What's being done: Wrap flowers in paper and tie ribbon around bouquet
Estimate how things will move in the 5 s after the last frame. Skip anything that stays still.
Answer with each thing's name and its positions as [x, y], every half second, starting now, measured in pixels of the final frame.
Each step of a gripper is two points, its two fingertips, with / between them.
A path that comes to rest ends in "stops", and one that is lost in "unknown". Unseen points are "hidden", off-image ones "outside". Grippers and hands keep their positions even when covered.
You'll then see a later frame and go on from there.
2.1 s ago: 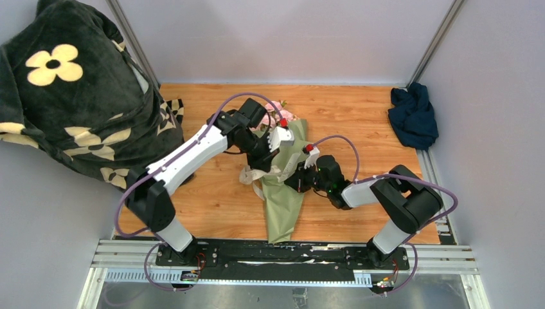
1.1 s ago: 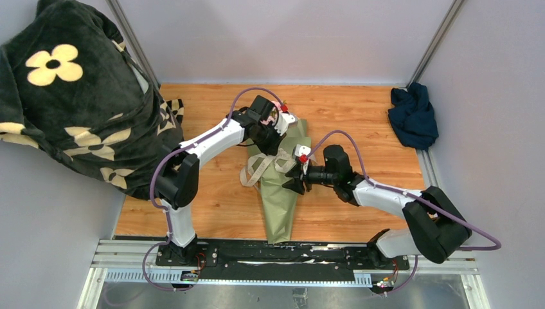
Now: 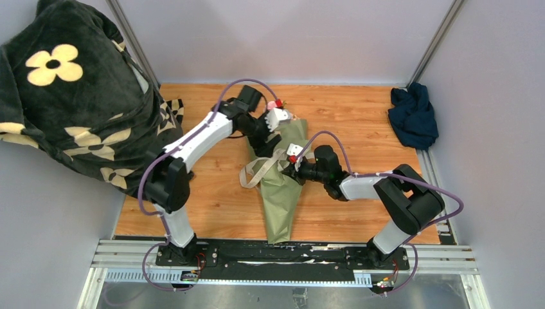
pink flower bouquet in green paper: [280, 166] [280, 166] [280, 166] [280, 167] [278, 167] [277, 168] [275, 168] [275, 168] [273, 164] [270, 160] [268, 162]
cream ribbon: [262, 167] [267, 166] [271, 165] [273, 164] [266, 169] [259, 174] [254, 178] [273, 178] [274, 173] [274, 173] [274, 180]
robot's left gripper: [266, 140]/[272, 155] [247, 159]/[250, 175] [246, 159]/[246, 159] [205, 172]/[205, 172] [164, 177]/[164, 177] [162, 173]/[168, 179] [219, 153]/[225, 170] [247, 168]/[249, 188] [239, 171]/[239, 171] [227, 172]/[227, 172] [252, 181]/[252, 181]
robot's right gripper: [282, 171]/[282, 171] [282, 175]/[282, 175] [292, 170]/[292, 170] [361, 173]/[361, 173] [402, 186]/[402, 186] [379, 170]/[388, 178] [304, 178]/[313, 164] [292, 189]/[293, 175] [297, 171]/[297, 171] [303, 174]/[303, 174] [287, 172]/[291, 157]

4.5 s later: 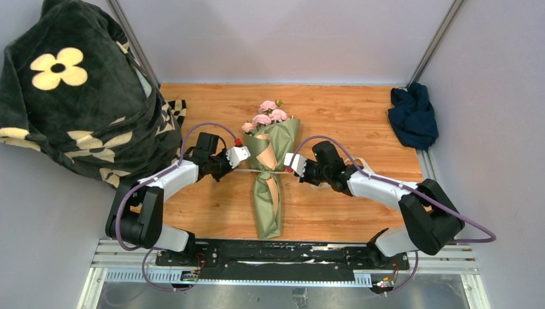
pink flower bouquet in green paper: [270, 160] [268, 162] [267, 164] [267, 164] [268, 172] [269, 177] [269, 181] stops
cream ribbon: [274, 172] [274, 180] [280, 180] [281, 181] [287, 186] [285, 189] [282, 192] [281, 193] [278, 194] [287, 191] [288, 191]
robot's left gripper: [227, 171]/[227, 171] [251, 178]/[251, 178] [256, 179]/[256, 179] [256, 179]/[256, 179] [232, 177]/[237, 196] [257, 181]/[259, 199] [270, 184]/[270, 194] [269, 186]/[269, 187] stops
robot's right gripper: [302, 173]/[302, 173] [295, 175]/[298, 160] [263, 187]/[263, 174] [255, 172]/[255, 172] [260, 175]/[260, 175] [261, 184]/[261, 184] [261, 187]/[261, 187] [266, 195]/[265, 175] [299, 169]/[313, 153] [335, 159]/[352, 159] [340, 162]/[346, 162]

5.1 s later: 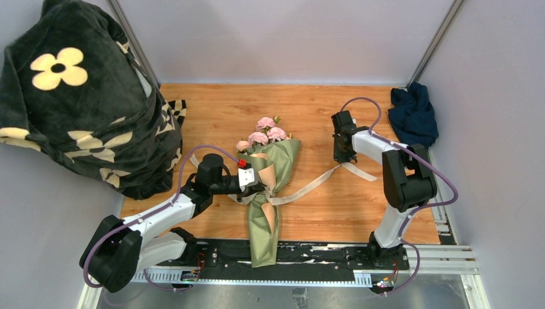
cream ribbon: [288, 191] [260, 182] [242, 179] [242, 184] [244, 188] [244, 191] [244, 193] [244, 195] [244, 195] [244, 195] [238, 194]
robot's left gripper: [267, 189]/[267, 189] [267, 188]/[267, 188] [265, 191]/[265, 191] [264, 191]/[264, 191] [264, 191]/[264, 191] [264, 188]/[265, 194] [258, 193]/[258, 193] [267, 187]/[267, 187] [269, 185]/[269, 185] [269, 184]/[269, 184] [230, 143]/[242, 156]
robot's right gripper: [342, 161]/[342, 161] [320, 133]/[320, 133] [211, 148]/[211, 146] [252, 146]/[262, 129] [269, 202]/[267, 180] [265, 191]/[265, 191] [267, 191]/[267, 191] [266, 194]/[265, 180] [265, 202]/[269, 183] [262, 190]/[263, 188] [264, 204]/[264, 204]

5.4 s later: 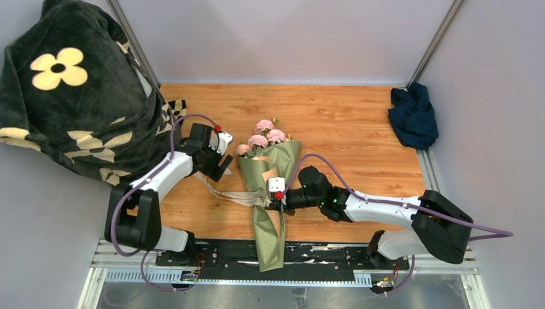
cream ribbon: [238, 194] [235, 193] [236, 183] [254, 199] [264, 204] [278, 208] stops
robot's left gripper: [205, 165]/[220, 176] [209, 173]/[210, 173] [225, 142]/[225, 142] [272, 226]/[272, 226] [326, 211]/[321, 223] [265, 164]/[268, 183] [253, 183]/[255, 202] [258, 198]/[258, 198] [257, 188]/[257, 195] [251, 200]/[251, 200] [245, 203]/[245, 203]
robot's right gripper: [264, 207]/[264, 207] [265, 207]/[265, 207] [263, 202]/[263, 202] [258, 186]/[258, 186] [263, 185]/[263, 185] [263, 190]/[263, 190] [254, 200]/[254, 200] [254, 202]/[254, 202] [254, 203]/[254, 203] [262, 201]/[262, 191] [265, 195]/[268, 191]

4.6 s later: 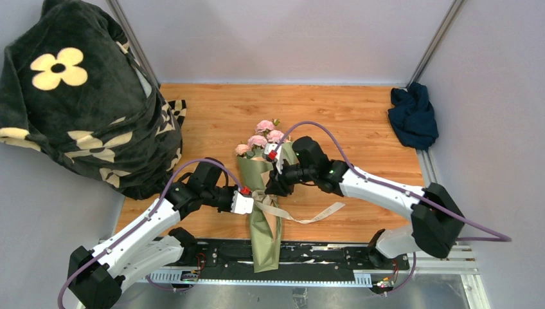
cream ribbon: [278, 209] [278, 209] [272, 205] [270, 204] stops
robot's left gripper: [247, 203]/[247, 203] [244, 203]/[244, 203] [232, 212]/[232, 212] [240, 197]/[236, 207] [262, 208]/[258, 219] [264, 201]/[263, 205] [261, 194]/[261, 194] stops
robot's right gripper: [264, 193]/[265, 187] [266, 195]/[267, 194] [269, 195]/[269, 195] [266, 194]/[266, 194] [266, 193]/[266, 193] [268, 191]/[268, 191] [269, 195]/[269, 195] [277, 184]/[281, 178] [271, 193]/[272, 193] [262, 198]/[263, 196] [261, 195]/[261, 194]

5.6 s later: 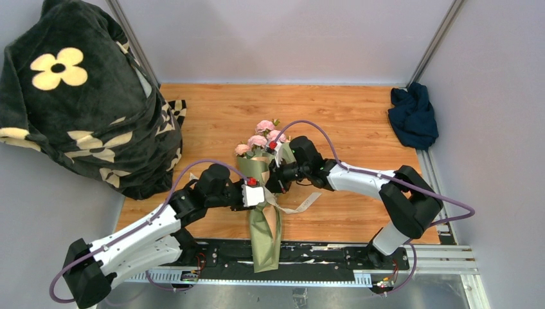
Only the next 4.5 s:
robot's left gripper: [257, 188]/[258, 200] [265, 183]/[265, 192] [262, 190]/[262, 190] [266, 177]/[266, 185] [267, 182]/[267, 182] [260, 193]/[260, 193] [252, 182]/[251, 204] [248, 200]/[247, 221] [232, 197]/[232, 197] [212, 201]/[212, 201]
robot's right gripper: [262, 191]/[262, 191] [264, 193]/[264, 193] [267, 191]/[267, 191] [269, 192]/[269, 192] [270, 193]/[270, 192] [274, 188]/[274, 188] [273, 183]/[273, 183] [273, 181]/[273, 181] [288, 184]/[288, 184] [316, 196]/[316, 196]

